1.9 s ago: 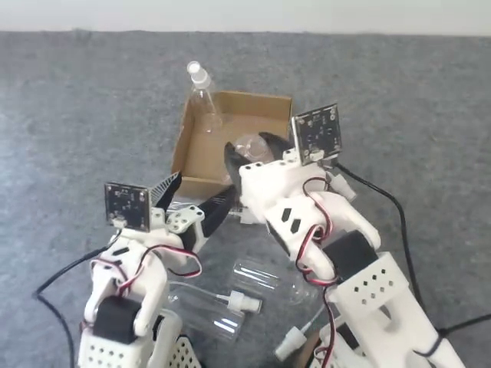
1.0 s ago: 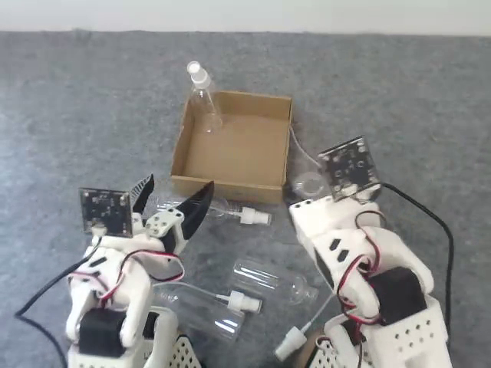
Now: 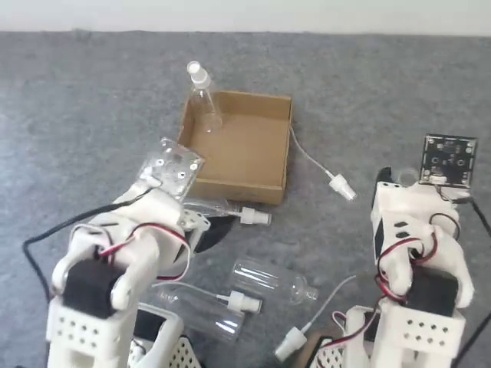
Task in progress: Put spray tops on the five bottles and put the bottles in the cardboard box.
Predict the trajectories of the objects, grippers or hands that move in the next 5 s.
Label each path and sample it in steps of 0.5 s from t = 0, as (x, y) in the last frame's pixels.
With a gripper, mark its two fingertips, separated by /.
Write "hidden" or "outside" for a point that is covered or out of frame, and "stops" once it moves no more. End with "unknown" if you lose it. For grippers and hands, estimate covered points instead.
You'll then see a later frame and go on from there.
clear plastic bottle: (404, 186) (405, 186) (412, 187) (436, 190) (448, 193) (476, 205) (485, 209) stops
white spray top with tube: (331, 175) (331, 175) (331, 175) (331, 175) (331, 175) (331, 175) (331, 175) (331, 175) (331, 175) (331, 175) (343, 166)
left gripper: (178, 192)/(236, 217) (189, 212)/(228, 253) (205, 228)/(227, 279) (232, 215)/(252, 267) (262, 172)/(282, 227) (298, 165)/(311, 215) (318, 165)/(326, 211) (330, 169)/(336, 212) (332, 166)/(335, 206) (336, 170)/(340, 202) (343, 171)/(348, 205)
right gripper: (386, 168)/(423, 173) (387, 168)/(424, 173) (394, 169)/(432, 174) (420, 171)/(456, 179) (433, 174)/(467, 184) (460, 186)/(489, 199) (472, 189)/(489, 205) stops

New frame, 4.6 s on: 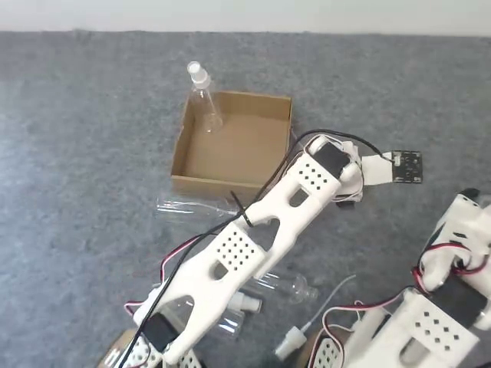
clear plastic bottle: (485, 209) (485, 209) (485, 209) (485, 208) (484, 205) (484, 203) (479, 185) (436, 140) hidden hidden hidden
white spray top with tube: (331, 175) (346, 164) (362, 154) (373, 146) (373, 145) (372, 144) (370, 144) (369, 143) (368, 143) (359, 153) (348, 165)
left gripper: (337, 171)/(341, 202) (345, 171)/(350, 206) (353, 170)/(359, 210) (359, 168)/(366, 207) (360, 156)/(367, 177) (360, 145)/(368, 148) (359, 140)/(367, 135) (358, 140)/(365, 135) (357, 140)/(365, 135) (350, 137)/(362, 139) (340, 134)/(358, 145)
right gripper: (472, 189)/(489, 205) (472, 189)/(489, 205) (472, 189)/(489, 205) (472, 189)/(489, 204) (471, 186)/(489, 201) (470, 184)/(489, 198) (464, 166)/(489, 177) (421, 122)/(454, 128) (394, 107)/(425, 111) (385, 115)/(415, 118) (378, 127)/(408, 129)

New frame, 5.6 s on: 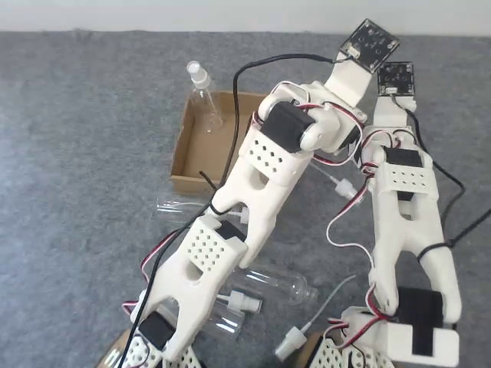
white spray top with tube: (335, 179) (333, 182) (332, 184) (332, 185) (332, 185) (332, 185) (333, 185) (339, 187) (356, 181) (364, 174) (355, 179)
left gripper: (328, 130)/(353, 152) (323, 128)/(346, 150) (317, 125)/(339, 148) (321, 146)/(333, 181) (331, 174)/(333, 213) (334, 173)/(336, 209) (337, 175)/(336, 207) (347, 182)/(344, 207) (356, 177)/(357, 189) (360, 173)/(365, 182) (350, 173)/(358, 183)
right gripper: (371, 142)/(399, 142) (416, 159)/(441, 165) (461, 177)/(483, 189) outside outside outside outside outside outside outside outside

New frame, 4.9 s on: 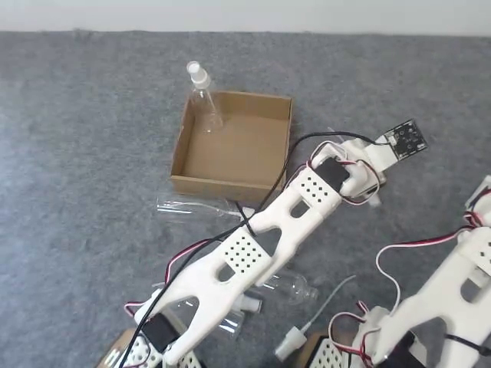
white spray top with tube: (361, 176) (331, 189) (331, 190) (331, 191) hidden hidden hidden hidden (153, 88) (134, 118) (102, 168)
left gripper: (356, 173)/(362, 180) (326, 176)/(341, 194) (321, 173)/(347, 190) (315, 183)/(343, 199) (322, 189)/(336, 196) (302, 162)/(311, 164) (264, 114)/(273, 115) (226, 65)/(236, 65) (169, 80)/(178, 77) (127, 117)/(135, 112) (95, 168)/(101, 162)
right gripper: outside outside outside outside outside outside outside (434, 216)/(463, 229) (417, 213)/(448, 223) (403, 212)/(434, 219) (390, 213)/(422, 218)

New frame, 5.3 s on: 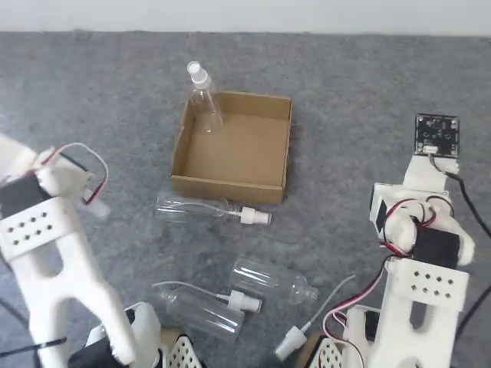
white spray top with tube: (83, 198) (74, 216) (71, 221) (64, 215) stops
left gripper: (76, 199)/(81, 192) (68, 216)/(73, 209) (62, 220)/(68, 213) (61, 221)/(75, 205) (51, 220)/(65, 202) (42, 211)/(59, 210) (33, 203)/(53, 218) (36, 192)/(51, 221) (54, 190)/(63, 225) (67, 195)/(74, 229) (73, 204)/(77, 229)
right gripper: (382, 213)/(414, 217) (380, 215)/(412, 219) (376, 220)/(407, 224) stops

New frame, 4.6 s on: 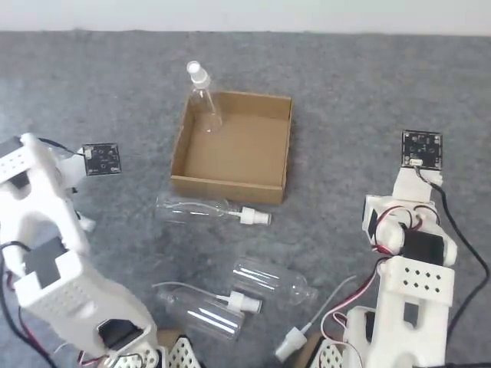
clear plastic bottle: hidden hidden hidden hidden hidden hidden hidden (347, 204) (331, 189) (304, 185) (289, 192)
white spray top with tube: (66, 215) (66, 215) (70, 215) (78, 215) (74, 215) (67, 216) hidden hidden hidden (105, 164) (117, 164)
left gripper: (68, 195)/(74, 230) (74, 206)/(77, 229) (81, 207)/(85, 222) (89, 206)/(94, 218) (86, 204)/(92, 217) (73, 203)/(81, 216) (62, 204)/(73, 216) (64, 207)/(76, 216) (79, 195)/(93, 199) (94, 165)/(113, 165) (108, 152)/(130, 150)
right gripper: (374, 222)/(404, 225) (374, 222)/(404, 225) (374, 222)/(404, 225) (374, 222)/(404, 225) (374, 222)/(404, 225) (367, 221)/(398, 223) (347, 208)/(380, 207) (327, 187)/(364, 183) (310, 176)/(347, 166) (281, 175)/(315, 158) (266, 185)/(298, 165)

